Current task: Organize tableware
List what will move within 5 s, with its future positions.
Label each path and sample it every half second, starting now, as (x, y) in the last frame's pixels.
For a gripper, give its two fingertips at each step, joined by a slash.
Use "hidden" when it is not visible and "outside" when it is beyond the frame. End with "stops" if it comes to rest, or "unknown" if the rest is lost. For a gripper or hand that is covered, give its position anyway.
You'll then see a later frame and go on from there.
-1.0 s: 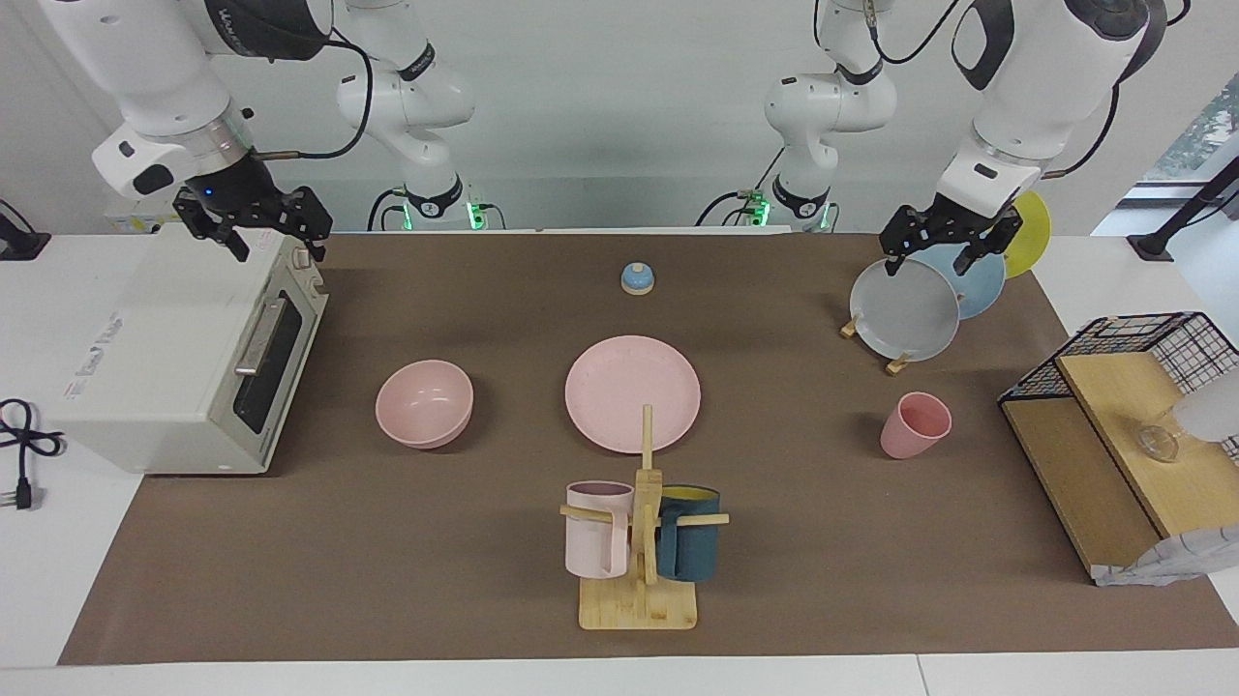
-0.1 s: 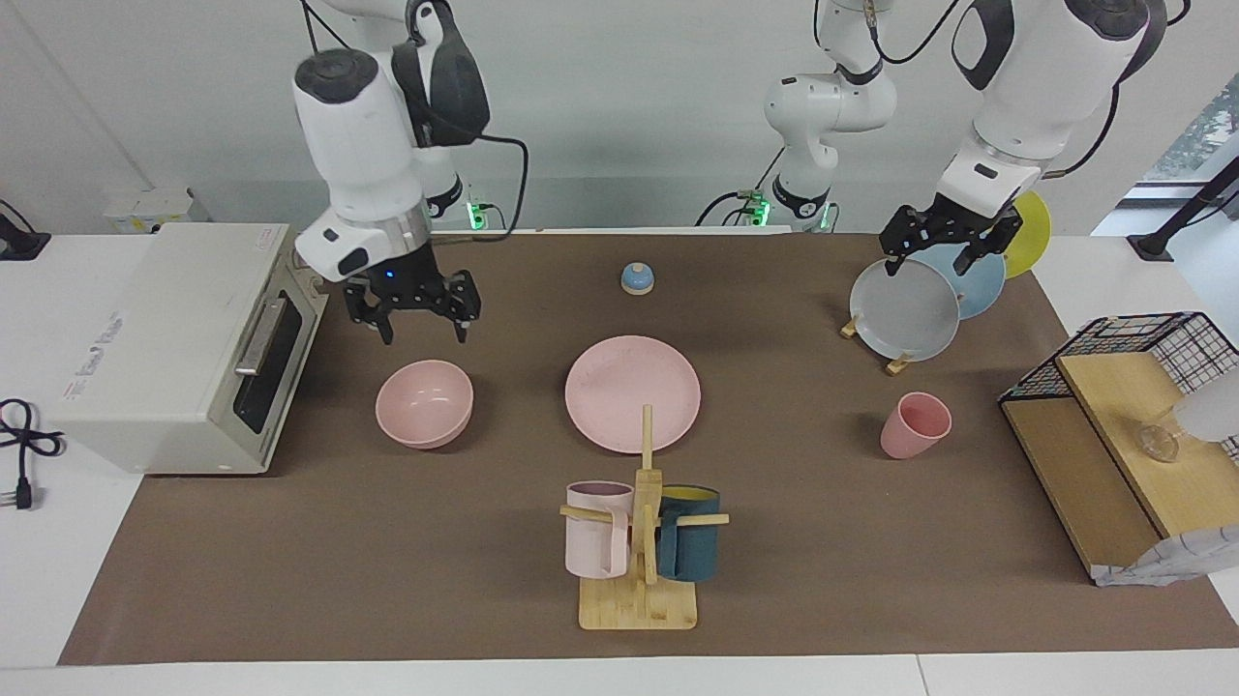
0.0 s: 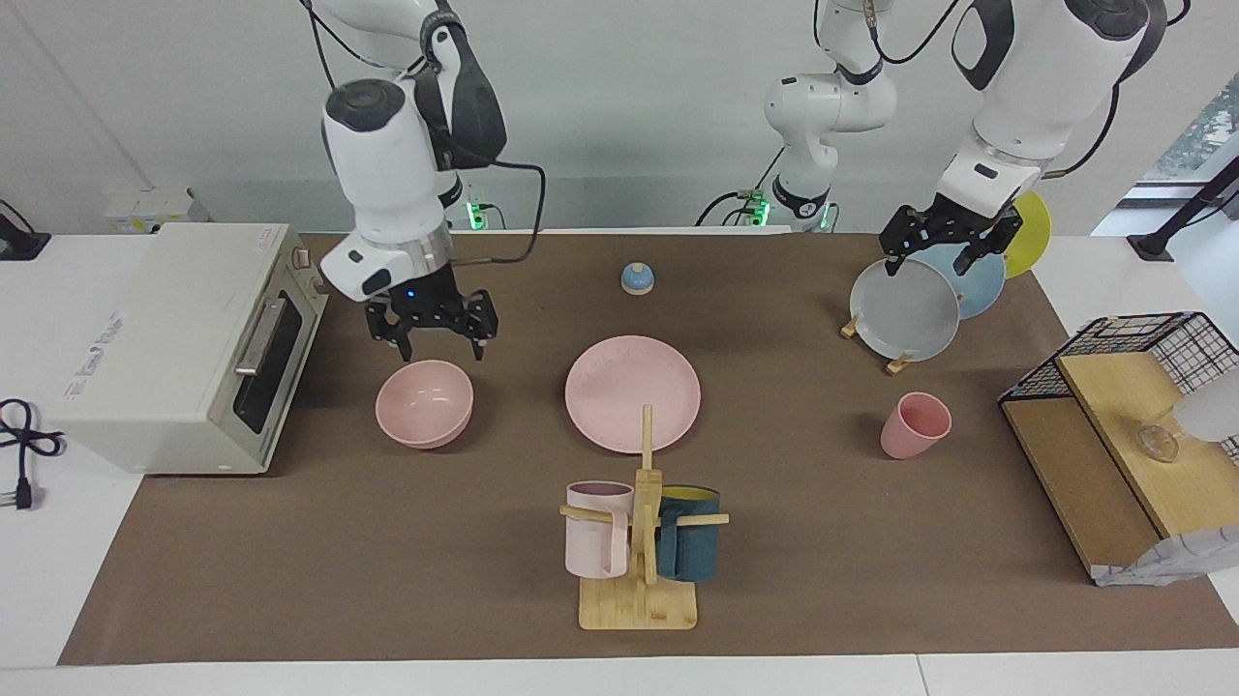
pink bowl: (424, 402) (424, 402) (426, 402) (430, 393) (548, 370) (613, 380) (629, 375) stops
pink cup: (916, 423) (916, 423) (916, 423) (916, 423) (916, 423) (916, 423) (916, 423) (923, 431) (922, 412) (772, 356) (655, 336)
robot's left gripper: (894, 271)/(958, 270) (894, 271)/(958, 270) (894, 272)/(957, 271) (895, 275)/(958, 274) (886, 371)/(945, 368) (892, 427)/(948, 423) (881, 433)/(935, 429) (896, 441)/(912, 439) (910, 429)/(913, 428) (745, 357)/(748, 356) (630, 352)/(633, 351)
robot's right gripper: (409, 356)/(475, 355) (455, 390)/(509, 388) (467, 392)/(486, 391) (477, 385)/(479, 385) (603, 369)/(605, 369) (661, 387)/(663, 387) (670, 379)/(674, 379) (628, 371)/(675, 378) (374, 318)/(446, 327) (278, 269)/(347, 272) (276, 276)/(345, 278)

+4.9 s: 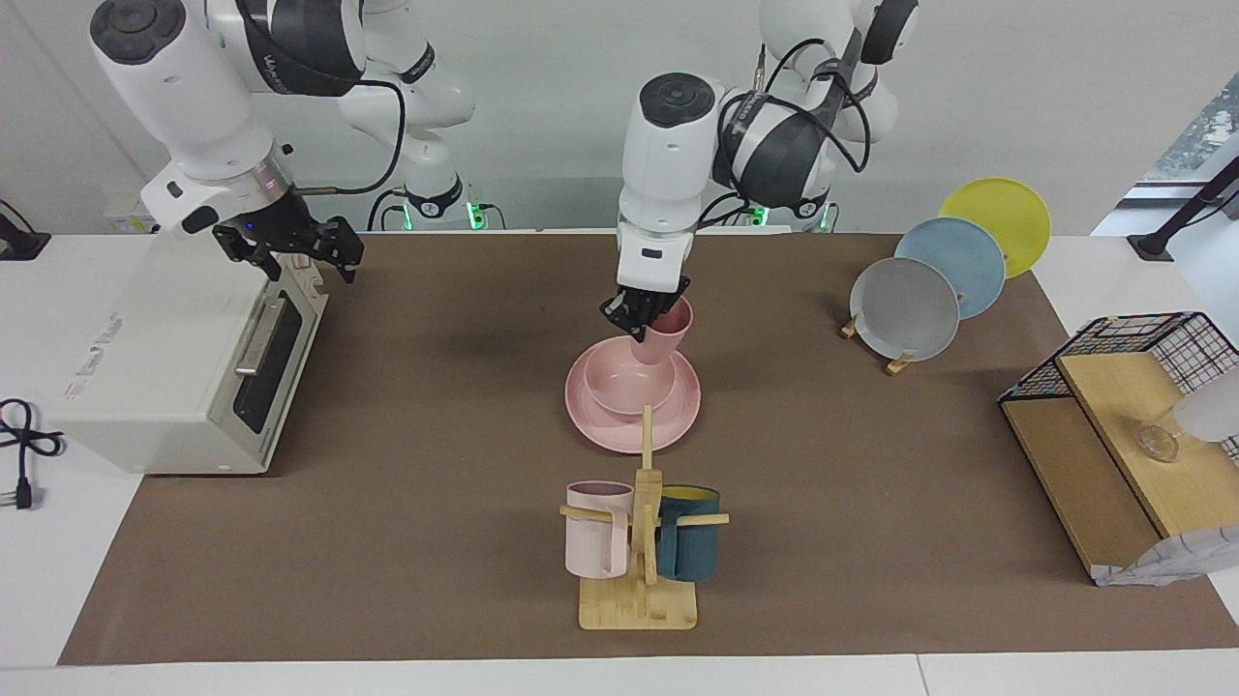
pink cup: (660, 329) (643, 357) (633, 369) stops
robot's left gripper: (638, 341)/(641, 340) (622, 371)/(624, 370) (616, 383)/(618, 381) (612, 389)/(619, 384) (626, 390)/(670, 362) (809, 330)/(864, 306) (919, 290)/(985, 283) (897, 288)/(959, 284) (899, 281)/(962, 277) (889, 270)/(951, 267) (891, 268)/(953, 264)
robot's right gripper: (279, 276)/(348, 278) (282, 277)/(351, 278) (267, 265)/(337, 267) (240, 257)/(309, 261) (245, 258)/(314, 260) (247, 256)/(317, 258) (252, 254)/(322, 256) (262, 255)/(333, 255) stops

